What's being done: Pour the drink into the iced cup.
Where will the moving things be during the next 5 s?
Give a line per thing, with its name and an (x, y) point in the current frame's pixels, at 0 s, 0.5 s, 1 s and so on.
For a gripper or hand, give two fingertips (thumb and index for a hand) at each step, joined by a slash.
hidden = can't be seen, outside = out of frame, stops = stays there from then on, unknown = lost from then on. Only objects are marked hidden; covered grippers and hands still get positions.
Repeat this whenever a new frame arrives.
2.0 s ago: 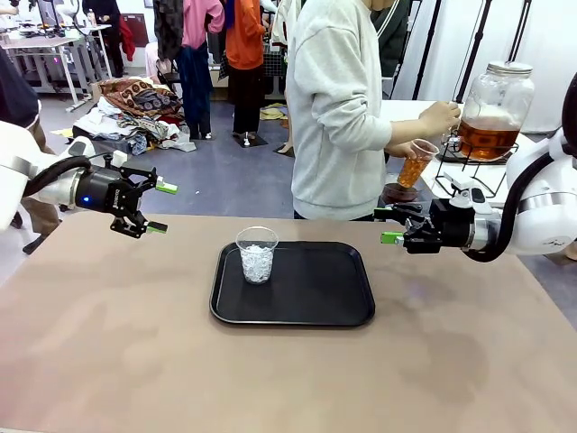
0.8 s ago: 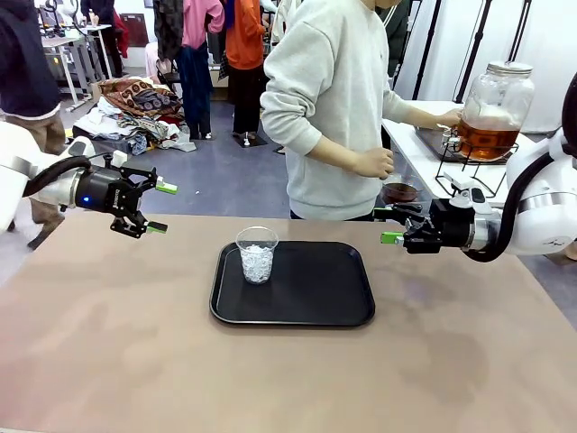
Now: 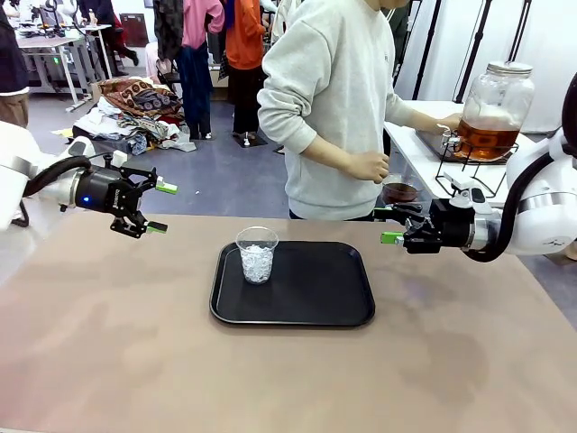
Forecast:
hand on the left: (386, 159)/(387, 163) (370, 169)/(371, 173) (332, 181)/(340, 186) (309, 192)/(313, 197) (286, 204)/(286, 207) (263, 215)/(259, 218) (262, 215)/(259, 219) (262, 215)/(259, 220) (256, 212)/(254, 216) (256, 209)/(255, 214) (261, 208)/(261, 214)
hand on the right: (458, 124)/(470, 118) (455, 125)/(464, 110) (414, 141)/(419, 129) (400, 166)/(405, 160) (386, 192)/(392, 191) (372, 217)/(378, 222) (371, 216)/(377, 221) (362, 208)/(371, 216) (293, 181)/(278, 189) (277, 199)/(262, 218) (273, 205)/(258, 227)

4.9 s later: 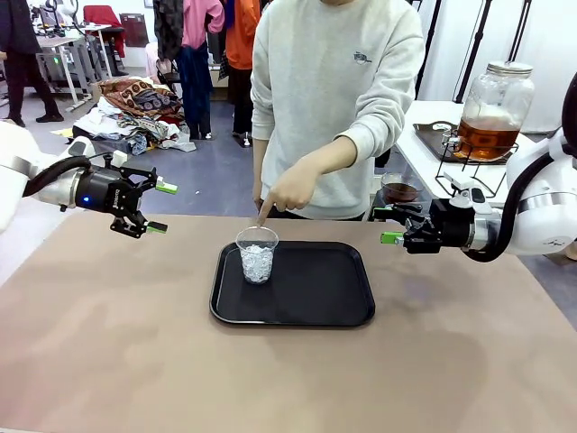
hand on the left: (261, 207)/(261, 213) (259, 211)/(259, 216) (254, 212)/(254, 217) (246, 213)/(246, 217) (241, 213)/(241, 218) stops
robot's left gripper: (176, 193)/(168, 228) (176, 193)/(168, 228) (176, 191)/(168, 224) (178, 191)/(173, 211) (181, 195)/(177, 211) (182, 197)/(180, 207) (189, 215)/(189, 206) (200, 236)/(197, 219) (198, 232)/(195, 215) (201, 248)/(202, 223) (203, 262)/(207, 235)

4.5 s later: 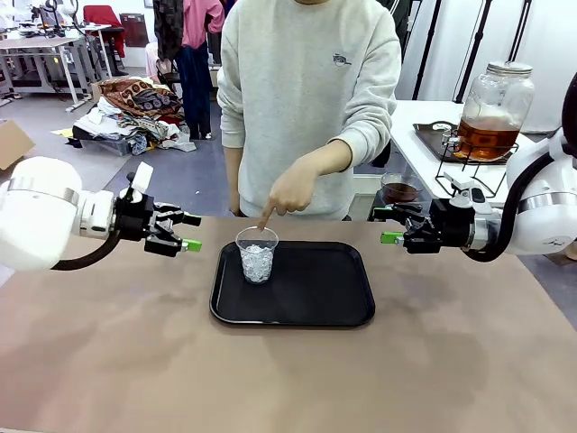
hand on the right: (274, 207)/(261, 229) (276, 203)/(262, 225) (279, 199)/(262, 221) (289, 193)/(276, 213) (330, 186)/(333, 197) (349, 207)/(353, 214) (348, 215)/(348, 220) stops
robot's left gripper: (201, 248)/(202, 223) (203, 262)/(207, 235) (209, 276)/(214, 250) (210, 276)/(214, 250) (214, 272)/(218, 245) (223, 267)/(227, 241) (228, 265)/(231, 240) (233, 267)/(236, 243) (238, 266)/(240, 243) (243, 267)/(245, 244) (248, 270)/(250, 246)

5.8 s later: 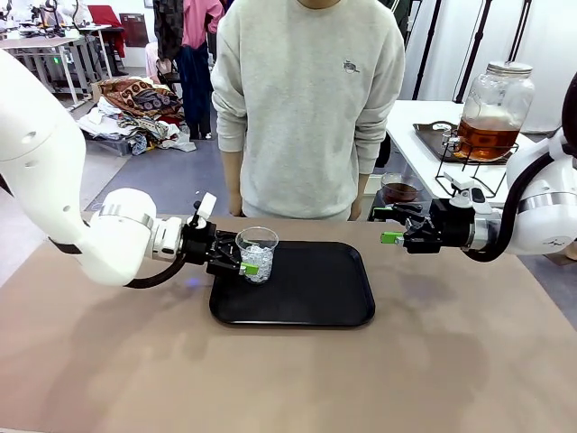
clear plastic cup with ice: (257, 255) (259, 255) (260, 255) (263, 250) (268, 229) (274, 209) (276, 201) stops
hand on the left: (240, 216)/(241, 220) (240, 215)/(241, 220) (240, 215)/(241, 219) (240, 213)/(240, 217) (237, 202)/(235, 208) (234, 191)/(229, 198) (261, 171)/(259, 181) (292, 151)/(278, 151) (303, 168)/(268, 162) (302, 185)/(263, 185) (298, 188)/(261, 193)
hand on the right: (351, 217)/(351, 222) (351, 217)/(351, 222) (351, 217)/(351, 222) (351, 217)/(351, 222) (351, 217)/(351, 222) (351, 217)/(351, 222) (352, 217)/(352, 222) (352, 217)/(352, 222) (354, 217)/(354, 222) (358, 217)/(359, 222) (365, 217)/(367, 222)
robot's left gripper: (258, 272)/(259, 250) (263, 273)/(264, 251) (268, 271)/(269, 251) (273, 262)/(272, 249) (276, 243)/(275, 231) (287, 215)/(284, 204) stops

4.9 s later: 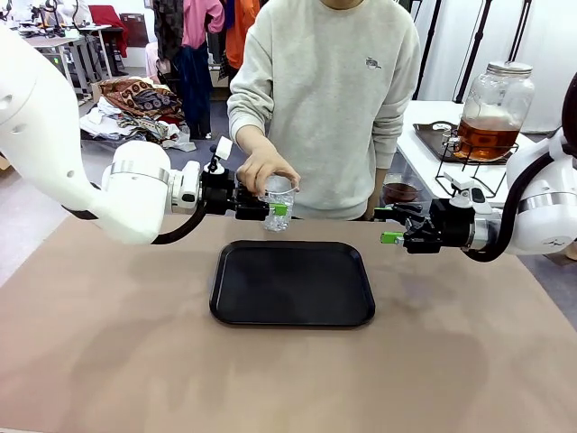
clear plastic cup with ice: (276, 202) (276, 202) (276, 202) (276, 202) (276, 200) (276, 199) (276, 197) (275, 194) (275, 191) (276, 190) (297, 182)
hand on the left: (298, 188)/(261, 193) (298, 188)/(261, 193) (298, 188)/(261, 193) (298, 187)/(261, 192) (298, 185)/(262, 191) (298, 184)/(263, 189) (297, 181)/(263, 187) (297, 179)/(262, 184) (297, 176)/(261, 181) (297, 174)/(264, 180) (316, 167)/(292, 176)
robot's left gripper: (287, 211)/(285, 200) (287, 211)/(285, 200) (287, 211)/(285, 200) (287, 211)/(285, 200) (287, 211)/(284, 200) (276, 214)/(273, 197) (245, 222)/(244, 204) (208, 227)/(210, 206) (193, 229)/(199, 207) stops

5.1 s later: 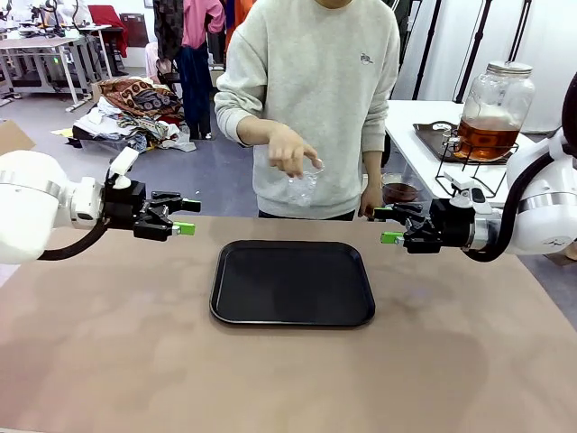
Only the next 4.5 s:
clear plastic cup with ice: (302, 180) (362, 163) (404, 158) (431, 162) stops
hand on the left: (320, 165)/(298, 175) (379, 151)/(370, 159) (423, 133)/(422, 139) (450, 123)/(454, 126) (454, 123)/(459, 125) stops
hand on the right: (360, 215)/(368, 218) (366, 167)/(373, 171) (395, 157)/(412, 153) (425, 166)/(439, 157) (429, 167)/(444, 158) (430, 166)/(444, 158) stops

